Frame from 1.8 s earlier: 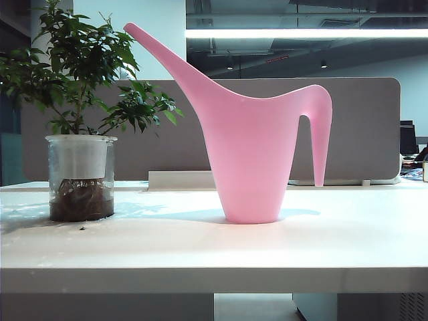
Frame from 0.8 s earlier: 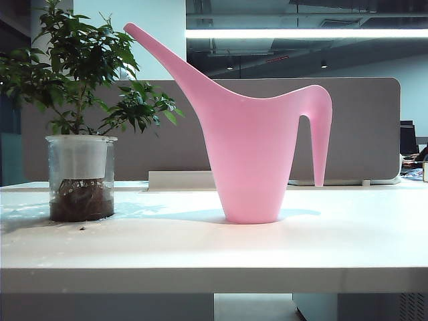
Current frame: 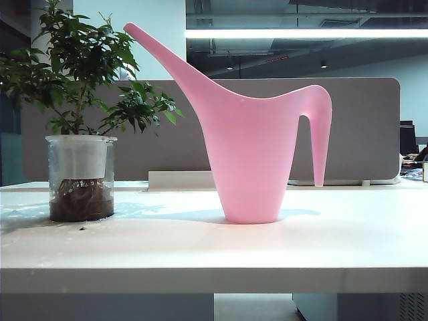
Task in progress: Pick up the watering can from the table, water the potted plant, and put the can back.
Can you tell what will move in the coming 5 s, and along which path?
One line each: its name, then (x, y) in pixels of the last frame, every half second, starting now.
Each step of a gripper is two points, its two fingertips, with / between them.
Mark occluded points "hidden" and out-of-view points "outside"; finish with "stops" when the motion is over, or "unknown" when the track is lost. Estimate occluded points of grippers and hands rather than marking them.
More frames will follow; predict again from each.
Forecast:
pink watering can: (245, 134) (245, 134) (245, 134) (245, 134) (245, 134) (245, 134) (245, 134) (245, 134) (244, 133) (247, 82) (254, 11)
robot's right gripper: outside outside outside outside outside (398, 28)/(400, 28) (354, 111)/(375, 113) (318, 131)/(342, 133) (298, 130)/(320, 130) (303, 115)/(315, 115) outside

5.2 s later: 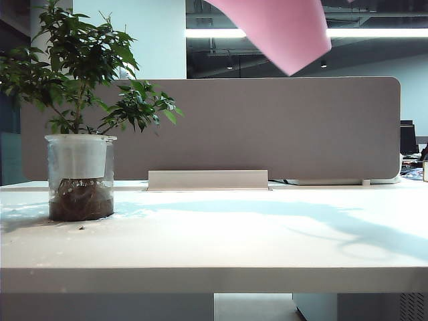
pink watering can: (258, 0) (250, 10) (238, 7) (227, 2) (250, 94) (243, 134) (237, 134) stops
robot's right gripper: outside outside outside outside (308, 87)/(321, 88) (297, 132)/(314, 134) (313, 107)/(348, 112) (403, 58)/(405, 58) outside outside outside

